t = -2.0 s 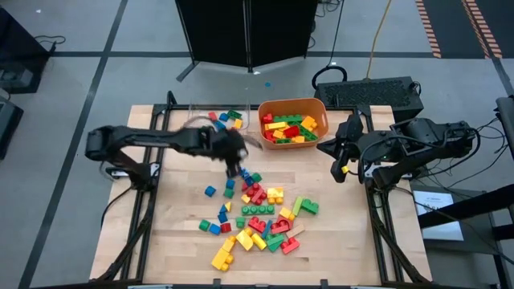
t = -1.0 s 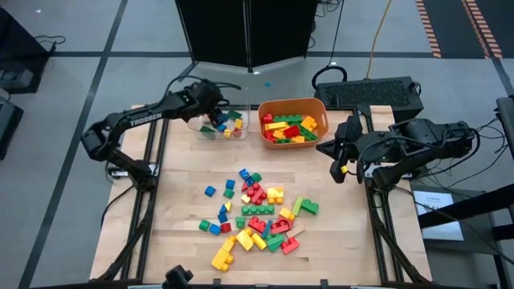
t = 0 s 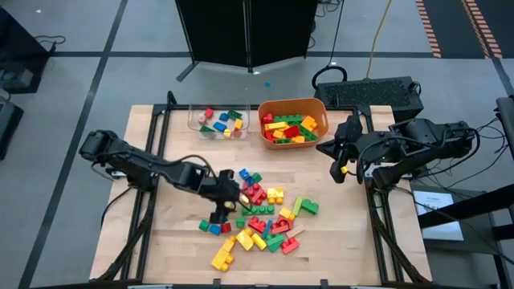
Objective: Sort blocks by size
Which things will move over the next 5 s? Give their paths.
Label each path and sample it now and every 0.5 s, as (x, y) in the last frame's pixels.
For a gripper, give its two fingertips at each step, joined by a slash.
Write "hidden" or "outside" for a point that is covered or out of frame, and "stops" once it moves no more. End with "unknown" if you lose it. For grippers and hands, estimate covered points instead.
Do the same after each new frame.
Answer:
small green studded brick: (240, 222) (240, 222) hidden hidden hidden hidden (239, 210) hidden hidden hidden hidden
robot's left gripper: (239, 196)/(236, 211) (244, 213)/(242, 228) (245, 213)/(244, 229) (244, 215)/(243, 229) (243, 218)/(243, 225) (248, 189)/(248, 191) (231, 189)/(230, 196) (238, 200)/(234, 213) (238, 205)/(236, 217) (236, 204)/(235, 213) (263, 130)/(265, 139)

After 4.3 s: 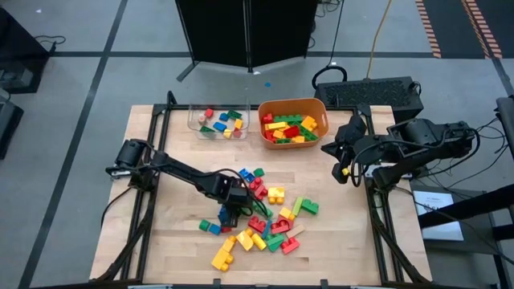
long green studded brick: (259, 207) (259, 207) (259, 207) (259, 207) (259, 207) (259, 207) (259, 207) (259, 207) (265, 170) (274, 124) (283, 123)
robot's left gripper: (238, 206)/(238, 214) (247, 167)/(247, 176) (272, 104)/(277, 111) (273, 105)/(281, 118) (268, 170)/(263, 186) (267, 197)/(258, 212) (263, 202)/(256, 215) (264, 204)/(262, 210) (276, 154)/(276, 161) (277, 103)/(281, 110) (280, 122)/(283, 140)

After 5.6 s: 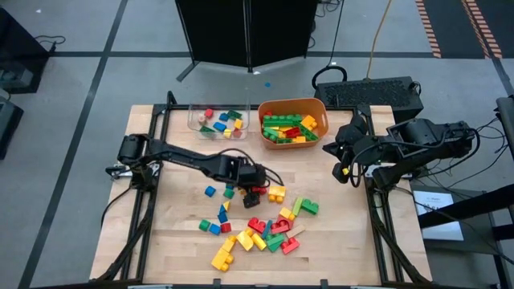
red studded brick: (258, 190) hidden hidden hidden hidden (284, 163) (287, 115) hidden (281, 128) (281, 128) hidden
large yellow studded brick: (276, 193) (277, 193) (280, 194) (282, 195) (283, 196) (283, 196) (283, 196) (283, 196) (283, 195) (284, 190) (290, 171)
small yellow block: (243, 189) hidden hidden hidden (235, 201) stops
small blue cube: hidden (243, 172) (239, 166) (236, 161) (234, 160) hidden (234, 160) (234, 160) hidden hidden hidden
robot's left gripper: (254, 177)/(258, 193) (258, 185)/(263, 202) (259, 185)/(263, 200) (261, 181)/(267, 195) (265, 185)/(268, 192) (279, 161)/(282, 168) (283, 115)/(289, 124) (295, 145)/(295, 161) (290, 191)/(282, 206) (290, 185)/(283, 200) (286, 188)/(281, 202)

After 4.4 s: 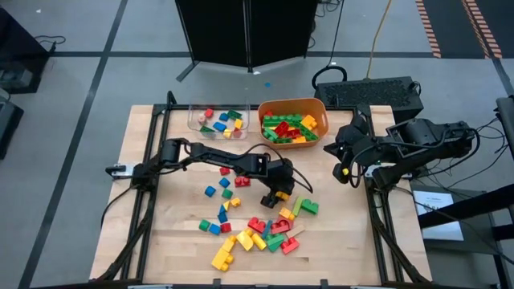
large yellow studded brick: (283, 193) (288, 175) (294, 157) (297, 138) (287, 120) (285, 116) stops
green studded brick: (309, 206) (309, 206) (309, 206) (309, 206) (309, 206) (309, 206) (309, 206) (308, 206) (285, 199) stops
light green bar block: (297, 206) (297, 206) (297, 206) (297, 206) (297, 206) (297, 206) (297, 206) (297, 206) (273, 198) stops
small yellow studded brick: (287, 214) (287, 214) (287, 214) (287, 214) (287, 214) (287, 214) (287, 214) (287, 214) (277, 211) stops
robot's left gripper: (291, 186)/(284, 201) (286, 187)/(281, 202) (287, 183)/(285, 195) (295, 125)/(299, 138) (285, 109)/(293, 127) (289, 141)/(289, 160) (267, 150)/(265, 169) (265, 148)/(263, 166) (262, 142)/(261, 160) (269, 158)/(265, 174) (297, 172)/(288, 191)
robot's right gripper: (325, 149)/(325, 148) (325, 148)/(325, 148) (325, 148)/(325, 148) (325, 147)/(325, 146) (325, 147)/(325, 146) (335, 178)/(336, 178) (322, 205)/(323, 205) (317, 210)/(317, 210) (287, 184)/(287, 184) (311, 152)/(311, 152) (328, 144)/(328, 144)

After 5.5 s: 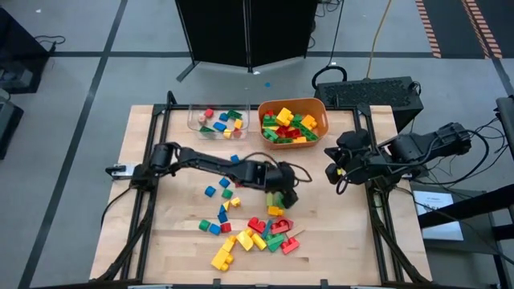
green studded brick: (281, 198) hidden hidden hidden hidden hidden (284, 136) (284, 136) (284, 136) hidden hidden
robot's left gripper: (284, 178)/(295, 193) (280, 190)/(294, 202) (282, 201)/(288, 207) (292, 173)/(298, 180) (285, 125)/(290, 131) (282, 142)/(281, 160) (274, 185)/(261, 197) (274, 188)/(260, 198) (270, 192)/(259, 199) (267, 193)/(264, 195) (285, 160)/(283, 164)

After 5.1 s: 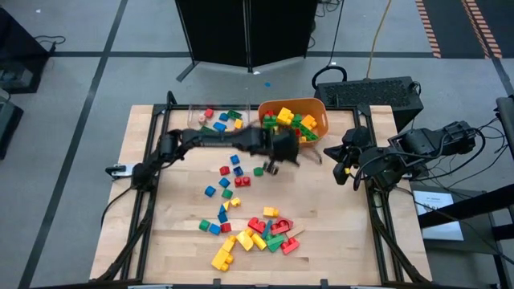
red studded brick: (243, 181) (243, 181) (243, 181) (243, 181) (243, 181) (243, 181) hidden hidden hidden (288, 117) (295, 133)
light green bar block: hidden hidden (300, 128) (311, 127) (313, 128) stops
robot's left gripper: (288, 147)/(286, 152) (285, 101)/(286, 106) (275, 126)/(276, 141) (257, 142)/(257, 159) (242, 155)/(246, 171) (244, 165)/(249, 179) (243, 176)/(247, 190) (245, 182)/(247, 187) (281, 130)/(285, 135) (289, 115)/(293, 121) (284, 117)/(290, 135)

